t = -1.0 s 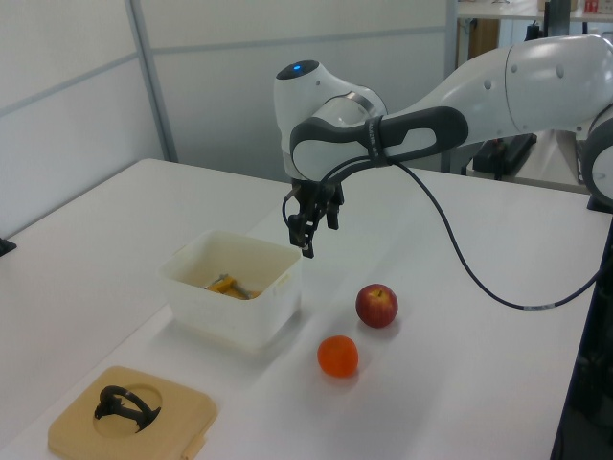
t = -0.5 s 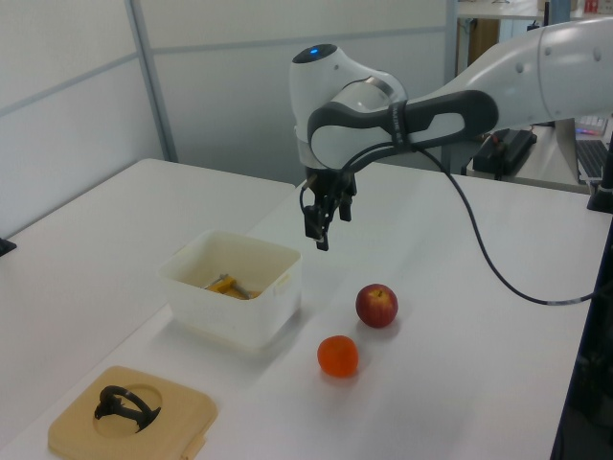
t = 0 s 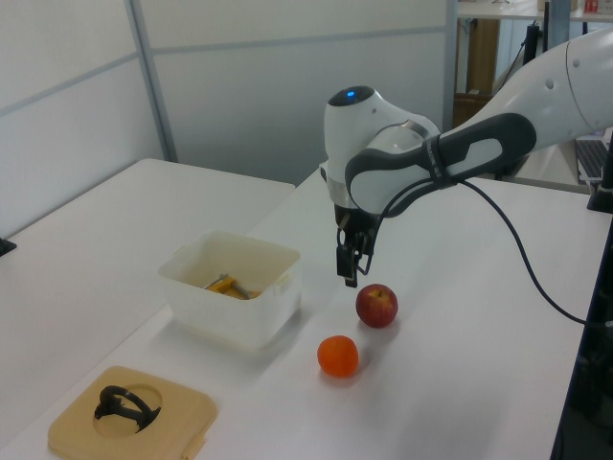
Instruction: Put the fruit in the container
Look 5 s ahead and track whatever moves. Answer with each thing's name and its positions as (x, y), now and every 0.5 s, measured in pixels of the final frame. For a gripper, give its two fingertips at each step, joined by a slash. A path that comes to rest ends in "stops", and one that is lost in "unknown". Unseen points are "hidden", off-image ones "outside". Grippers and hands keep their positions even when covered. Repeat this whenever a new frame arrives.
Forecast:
red apple: (376, 306) (376, 306) (378, 303) (344, 266) (294, 243) (262, 266) (263, 290) stops
orange: (338, 356) (338, 356) (338, 356) (338, 356) (338, 356) (338, 356) (338, 356) (338, 356) (338, 356) (338, 355) (303, 311)
gripper: (367, 254)/(352, 284) (384, 282)/(373, 312) (392, 290)/(384, 321) (364, 263)/(353, 290) (306, 223)/(283, 241) (281, 252)/(253, 272) (308, 239)/(284, 261) (342, 289)/(327, 320) (350, 323)/(342, 359) (349, 341)/(344, 372) (316, 303)/(306, 331)

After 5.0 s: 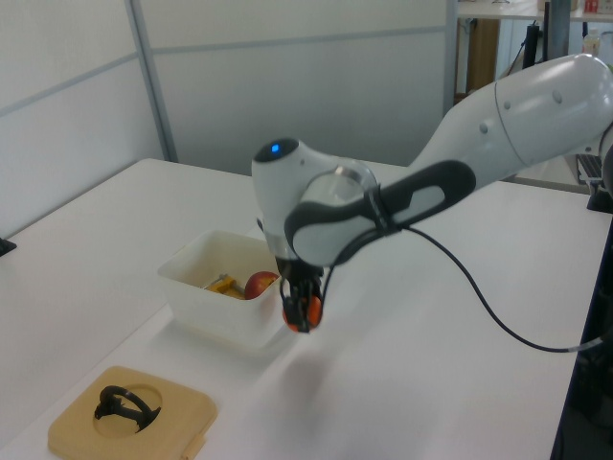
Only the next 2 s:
orange: (303, 311) (262, 252) (249, 289) hidden hidden
gripper: (316, 303)/(306, 331) (278, 247)/(258, 268) (277, 250)/(251, 275) (317, 241)/(293, 267) (331, 237)/(309, 263)

